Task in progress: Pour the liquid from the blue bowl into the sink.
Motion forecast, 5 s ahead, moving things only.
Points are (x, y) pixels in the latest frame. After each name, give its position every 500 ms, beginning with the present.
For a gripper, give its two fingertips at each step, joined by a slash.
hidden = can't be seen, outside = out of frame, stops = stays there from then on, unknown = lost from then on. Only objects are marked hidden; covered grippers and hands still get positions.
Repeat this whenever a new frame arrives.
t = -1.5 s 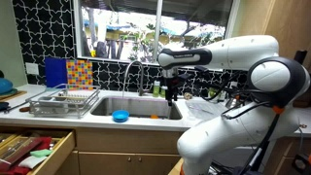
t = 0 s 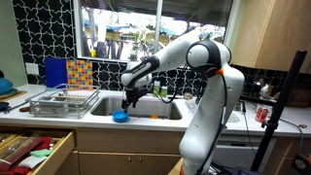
blue bowl: (121, 116) (120, 116) (120, 117) (120, 114) (129, 106) (134, 101) (136, 99) (136, 97) hidden hidden hidden
gripper: (134, 107)/(126, 113) (128, 109)/(120, 114) (126, 113)/(121, 116) (125, 113)/(124, 113) (135, 100)/(134, 101) (138, 94)/(137, 95) (140, 92)/(140, 93) (136, 90)/(136, 91) (129, 85)/(129, 86) (128, 84)/(128, 85) (125, 85)/(125, 86)

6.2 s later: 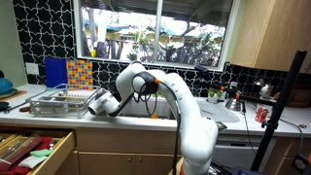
gripper: (123, 86)/(123, 86) (122, 86)/(122, 87) (122, 86)/(122, 87) (122, 86)/(122, 87) (120, 88)/(120, 89) (117, 93)/(117, 93) (118, 92)/(119, 93) (121, 91)/(121, 92) (121, 91)/(121, 92) (121, 91)/(122, 91) (124, 91)/(124, 91)

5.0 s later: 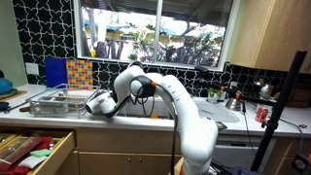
blue bowl: hidden hidden hidden hidden hidden hidden hidden hidden hidden (115, 100) (109, 103)
gripper: (124, 91)/(124, 91) (124, 91)/(124, 91) (123, 91)/(123, 92) (121, 91)/(121, 91) (120, 90)/(120, 91) (120, 91)/(120, 91) (120, 94)/(120, 95) (119, 93)/(119, 94) (119, 92)/(119, 92) (119, 93)/(119, 93) (114, 97)/(114, 98)

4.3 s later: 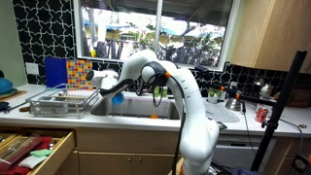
blue bowl: (118, 98) (112, 101) (106, 105) (108, 110) (111, 113) (111, 115) stops
gripper: (120, 91)/(120, 92) (116, 95)/(116, 96) (112, 101)/(112, 101) (113, 106)/(113, 106) (116, 109)/(116, 109) (116, 112)/(115, 112) (116, 113)/(115, 113) (117, 109)/(113, 112) (120, 101)/(113, 105) (124, 91)/(115, 95) (127, 84)/(116, 88)

